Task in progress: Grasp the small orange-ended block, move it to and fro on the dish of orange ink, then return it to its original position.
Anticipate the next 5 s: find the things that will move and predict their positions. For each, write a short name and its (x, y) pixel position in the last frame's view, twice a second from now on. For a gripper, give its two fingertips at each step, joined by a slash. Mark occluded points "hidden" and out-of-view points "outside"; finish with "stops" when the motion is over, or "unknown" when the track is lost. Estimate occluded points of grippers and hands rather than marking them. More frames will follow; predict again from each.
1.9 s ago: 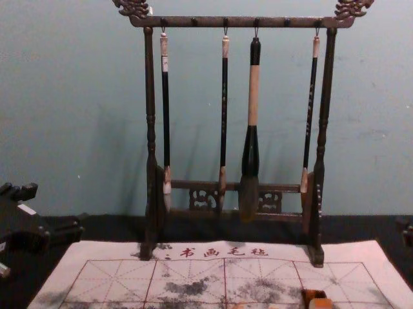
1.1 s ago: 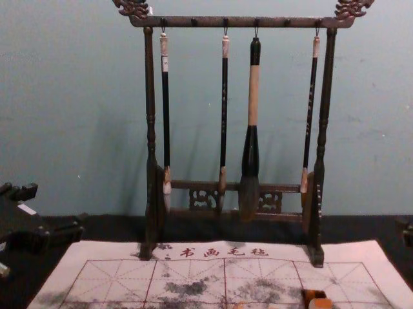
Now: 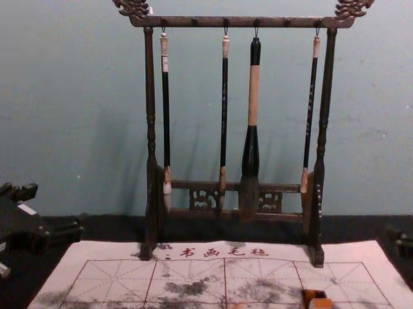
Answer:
robot's right gripper: (391, 228)/outside (371, 299)/(393, 239) outside/(349, 268) outside/(318, 265) outside/(314, 267) outside/(311, 272) outside/(313, 275) outside/(312, 275) outside/(310, 284) outside/(312, 300) outside/(313, 301)

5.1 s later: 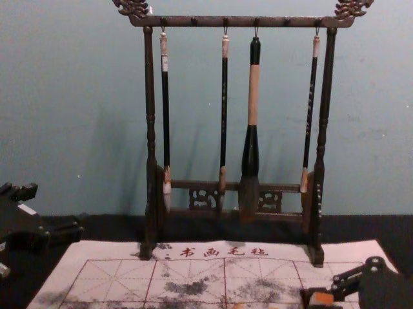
small orange-ended block: (319, 303) (319, 273) (318, 226) (276, 239) (245, 266) (229, 288) (227, 295) (236, 296) (241, 297) (234, 300) (220, 300)
robot's right gripper: (312, 307)/(312, 297) (316, 263)/(317, 254) (315, 213)/(318, 207) (276, 213)/(280, 208) (235, 251)/(239, 247) (219, 277)/(224, 272) (216, 287)/(220, 282) (228, 285)/(232, 280) (234, 289)/(238, 283) (227, 295)/(231, 290) (209, 297)/(213, 292)

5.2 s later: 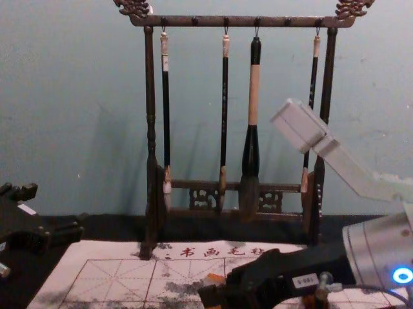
small orange-ended block: (214, 299) (225, 293) (231, 297) (237, 301) (221, 302) (218, 296) (236, 296) (238, 300) (232, 304) (217, 302) (223, 296)
robot's right gripper: (205, 293)/(209, 288) (216, 282)/(220, 276) (234, 287)/(238, 282) (232, 299)/(236, 293) (211, 303)/(215, 297) (204, 289)/(208, 283) (228, 286)/(232, 280) (238, 300)/(242, 294) (222, 308)/(226, 301) (205, 304)/(209, 298) (213, 287)/(217, 281)

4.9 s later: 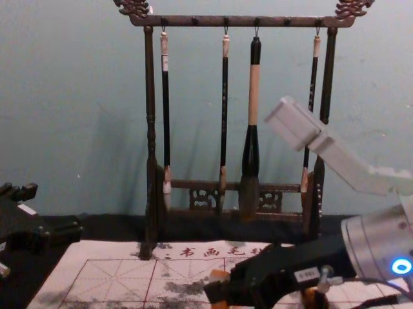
small orange-ended block: (219, 297) (228, 295) (231, 283) (259, 255) (301, 233) (329, 249) (326, 268) (322, 273) (318, 279) (314, 287) (314, 290)
robot's right gripper: (210, 289)/(214, 284) (219, 286)/(223, 280) (219, 271)/(223, 266) (240, 234)/(244, 230) (296, 211)/(301, 208) (321, 228)/(327, 225) (318, 246)/(323, 243) (313, 252)/(319, 249) (309, 259)/(315, 256) (304, 271)/(309, 267) (304, 274)/(310, 271)

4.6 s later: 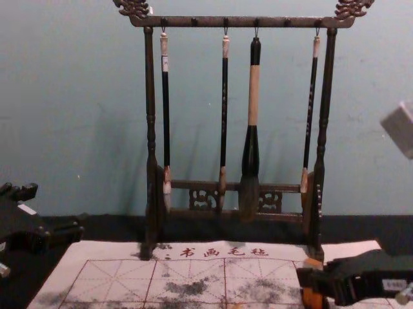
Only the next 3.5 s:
robot's right gripper: (303, 272)/(309, 269) (304, 274)/(310, 270) (299, 276)/(311, 267) (289, 282)/(319, 262) (284, 249)/(324, 224) (344, 201)/(396, 178) (351, 257)/(404, 236) (351, 255)/(404, 234)

